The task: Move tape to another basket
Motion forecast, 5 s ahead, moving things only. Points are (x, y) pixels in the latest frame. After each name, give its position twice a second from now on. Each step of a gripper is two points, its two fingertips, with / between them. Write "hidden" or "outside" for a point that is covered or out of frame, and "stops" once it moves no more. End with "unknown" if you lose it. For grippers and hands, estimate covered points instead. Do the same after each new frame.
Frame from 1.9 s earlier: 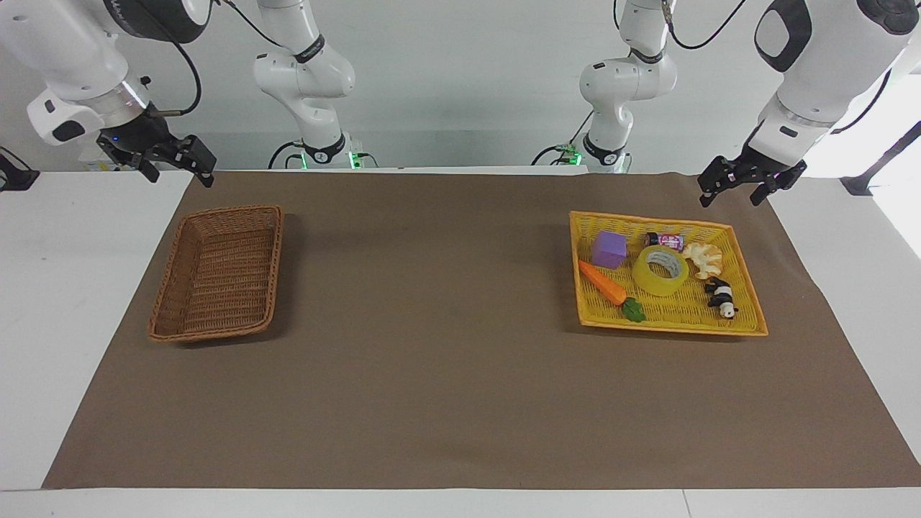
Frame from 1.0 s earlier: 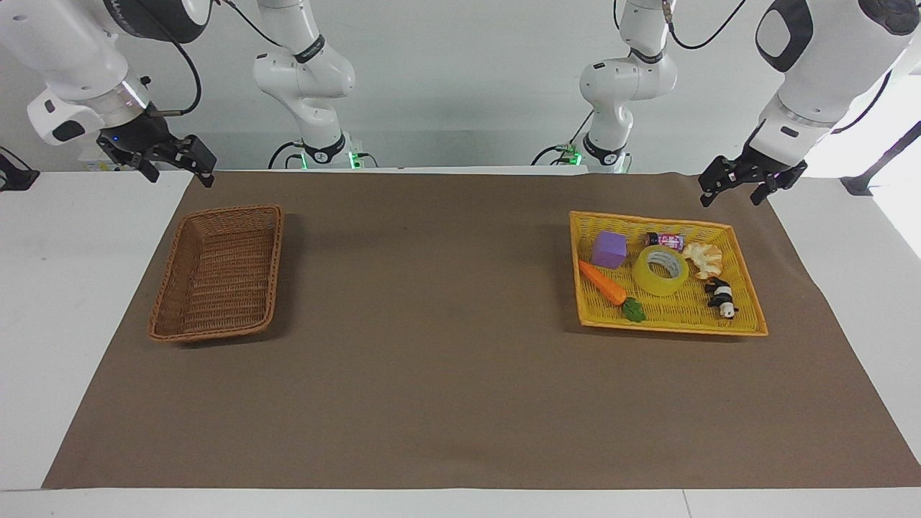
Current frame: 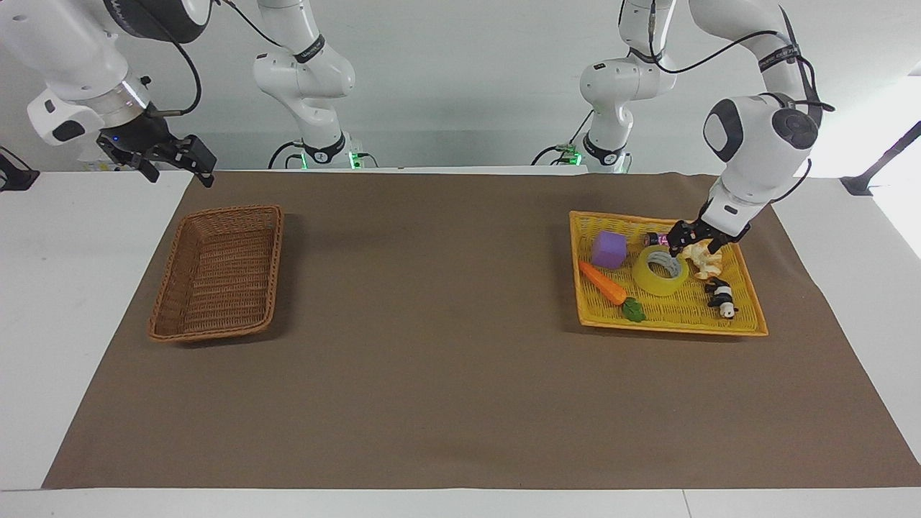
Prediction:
yellow tape roll: (661, 270) (661, 270) (661, 270) (661, 270) (667, 270) (624, 260) (541, 250) (523, 246) stops
robot's left gripper: (675, 255)/(711, 252) (669, 267)/(702, 263) (668, 272)/(691, 270) (664, 277)/(682, 275) (674, 277)/(682, 276) (652, 267)/(660, 266) (545, 260)/(553, 260) (529, 252)/(537, 252) stops
robot's right gripper: (157, 178)/(208, 183) (157, 178)/(208, 183) (157, 178)/(208, 183) (157, 178)/(208, 183) (157, 178)/(208, 183) (157, 178)/(208, 183) (157, 178)/(208, 183) (159, 179)/(210, 183) (239, 189)/(286, 174) (337, 209)/(367, 181) (429, 232)/(455, 204)

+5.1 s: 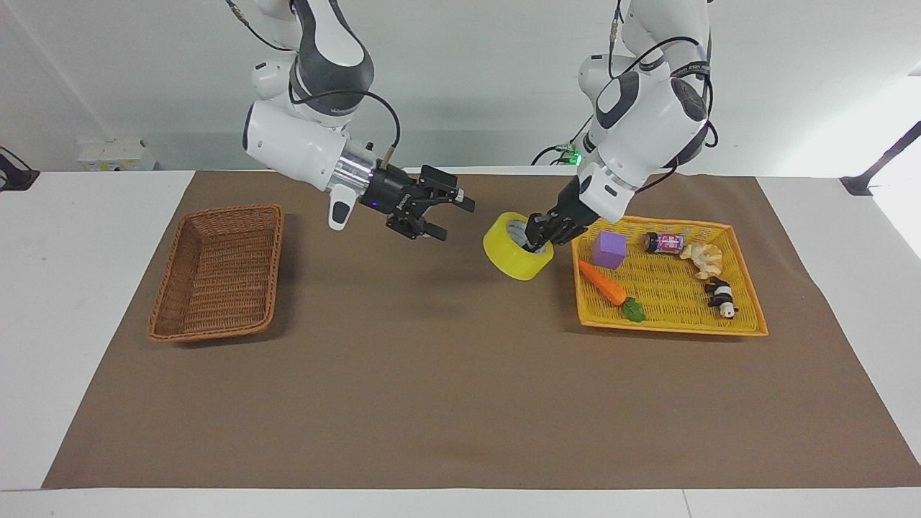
yellow tape roll: (518, 246) (518, 246) (518, 246) (518, 246) (518, 246) (518, 246) (518, 248) (511, 250) (470, 254) (365, 253) (285, 240)
robot's left gripper: (526, 254)/(534, 254) (527, 254)/(534, 254) (526, 254)/(534, 254) (526, 254)/(533, 254) (525, 254)/(532, 254) (526, 255)/(533, 255) (526, 255)/(534, 255) (519, 246)/(548, 247) (612, 216)/(646, 212) (720, 225)/(754, 221) (744, 224)/(780, 217)
robot's right gripper: (445, 235)/(471, 209) (462, 242)/(490, 214) (478, 244)/(508, 213) (481, 249)/(511, 220) (487, 246)/(515, 218) (494, 246)/(511, 230) (494, 246)/(511, 230) (493, 248)/(510, 232) (446, 255)/(460, 240) (348, 255)/(358, 242) (266, 241)/(272, 229)

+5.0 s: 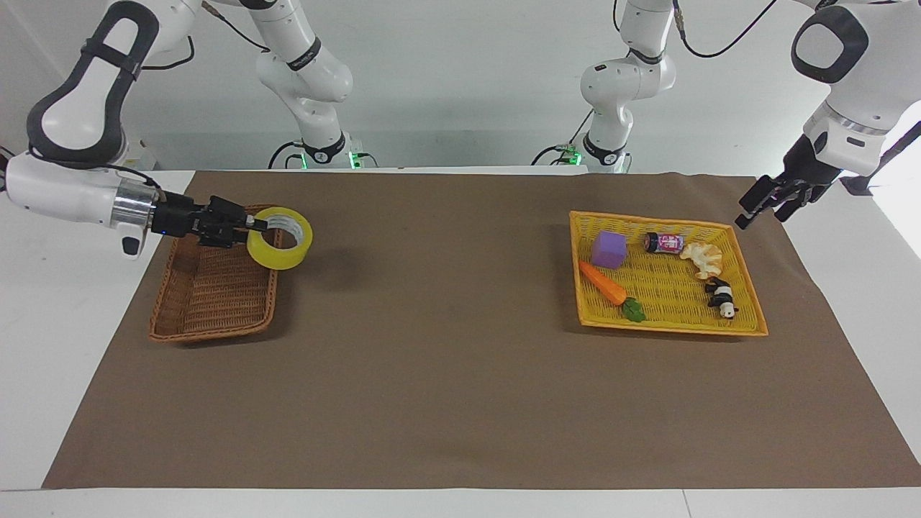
yellow tape roll: (279, 239) (241, 240) (229, 246) (237, 254) (239, 259) (235, 260) (230, 266) stops
robot's left gripper: (745, 224)/(781, 217) (726, 224)/(765, 218) (714, 207)/(758, 203) stops
robot's right gripper: (261, 240)/(267, 228) (211, 241)/(216, 229) (211, 249)/(215, 237) (220, 259)/(226, 246) (222, 262)/(229, 247) (214, 264)/(225, 242) (205, 267)/(220, 242) (189, 255)/(221, 229) (177, 221)/(224, 209) (161, 173)/(214, 172) (156, 171)/(208, 172)

